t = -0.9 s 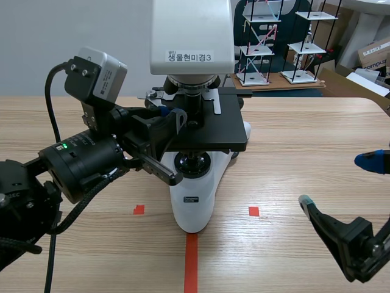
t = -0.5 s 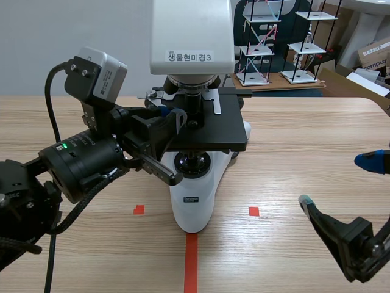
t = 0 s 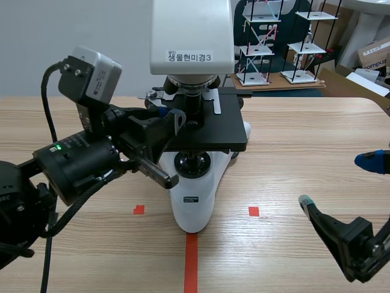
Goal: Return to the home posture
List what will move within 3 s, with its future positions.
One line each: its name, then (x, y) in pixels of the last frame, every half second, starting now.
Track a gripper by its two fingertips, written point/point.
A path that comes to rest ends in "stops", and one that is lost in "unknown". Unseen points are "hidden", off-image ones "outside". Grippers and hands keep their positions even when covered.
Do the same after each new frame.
robot's left gripper: (176, 115)/(176, 115) (107, 146)/(107, 146) (19, 208)/(55, 246) outside/(25, 214) stops

